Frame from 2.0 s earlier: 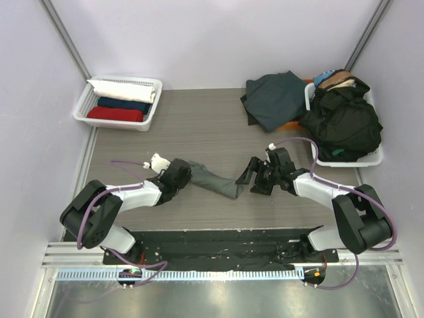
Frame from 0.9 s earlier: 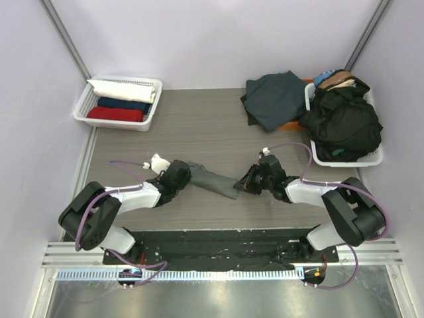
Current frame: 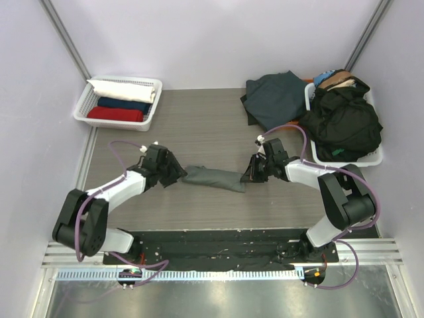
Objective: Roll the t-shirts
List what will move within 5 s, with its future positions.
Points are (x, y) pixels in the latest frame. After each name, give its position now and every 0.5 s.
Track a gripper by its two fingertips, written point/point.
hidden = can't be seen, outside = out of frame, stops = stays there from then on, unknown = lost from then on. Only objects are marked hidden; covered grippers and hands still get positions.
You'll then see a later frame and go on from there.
rolled grey t-shirt: (214, 179) (214, 179) (214, 179) (214, 179) (214, 179) (214, 179) (215, 180) (215, 180) (215, 180) (215, 180) (208, 170)
white perforated basket: (119, 103) (119, 103) (119, 103) (120, 105) (130, 110) (156, 121) stops
rolled white t-shirt: (123, 91) (123, 91) (123, 91) (125, 92) (134, 97) (156, 109) stops
rolled navy t-shirt: (124, 105) (124, 105) (124, 105) (126, 106) (135, 111) (158, 123) stops
rolled red t-shirt: (115, 115) (115, 115) (115, 115) (117, 116) (127, 122) (153, 134) stops
robot's left gripper: (176, 180)/(186, 173) (176, 179)/(186, 173) (154, 117)/(166, 112) (148, 111)/(160, 108) (162, 127)/(174, 124) (183, 125)/(202, 122) (168, 161)/(186, 156) (179, 176)/(194, 171) (184, 175)/(194, 171) (191, 173)/(192, 173) (181, 164)/(182, 164)
robot's right gripper: (243, 180)/(243, 180) (243, 181)/(243, 181) (243, 181)/(243, 181) (243, 182)/(243, 182) (243, 182)/(243, 182) (243, 183)/(243, 183) (243, 183)/(243, 183) (243, 183)/(243, 183) (243, 183)/(243, 183) (243, 184)/(243, 184) (240, 170)/(240, 170)

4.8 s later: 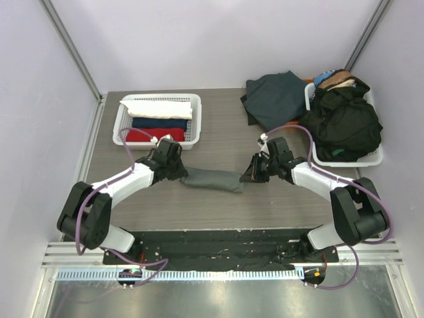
rolled grey t-shirt: (212, 180) (203, 159) (173, 128) (161, 121) (156, 121) stops
robot's left gripper: (185, 173)/(185, 173) (173, 152)/(174, 152) (145, 124)/(146, 124) (134, 120)/(134, 120) (134, 118)/(134, 117) (133, 114)/(134, 113) (130, 113)/(135, 109) (124, 106)/(130, 102) (131, 107)/(133, 105) (136, 115)/(138, 113) (138, 107)/(143, 104)
robot's right gripper: (242, 180)/(242, 180) (235, 159)/(235, 159) (200, 124)/(200, 124) (184, 116)/(184, 116) (178, 118)/(178, 118) (178, 116)/(180, 116) (179, 114)/(187, 116) (178, 112)/(178, 112) (172, 117)/(172, 117) (179, 116)/(179, 116) (186, 114)/(186, 114)

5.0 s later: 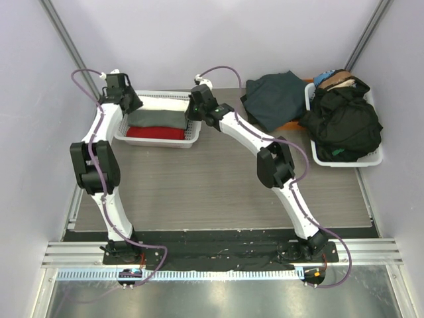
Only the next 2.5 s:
rolled grey t-shirt: (157, 119) (157, 119) (147, 117) (135, 114) (126, 112) (119, 110)
white perforated basket: (158, 119) (158, 119) (148, 116) (136, 114) (128, 112) (121, 110)
rolled white t-shirt: (159, 105) (159, 105) (150, 102) (140, 100) (132, 98) (125, 97)
rolled red t-shirt: (156, 133) (156, 133) (145, 130) (133, 127) (124, 125) (116, 123)
robot's left gripper: (138, 107)/(143, 104) (188, 106)/(193, 105) (217, 122)/(222, 121) (194, 121)/(199, 120) (175, 125)/(182, 124) (174, 150)/(195, 147)
robot's right gripper: (187, 114)/(187, 114) (226, 112)/(226, 112) (267, 121)/(267, 121) (269, 123)/(269, 123) (263, 128)/(267, 129) (262, 148)/(284, 153)

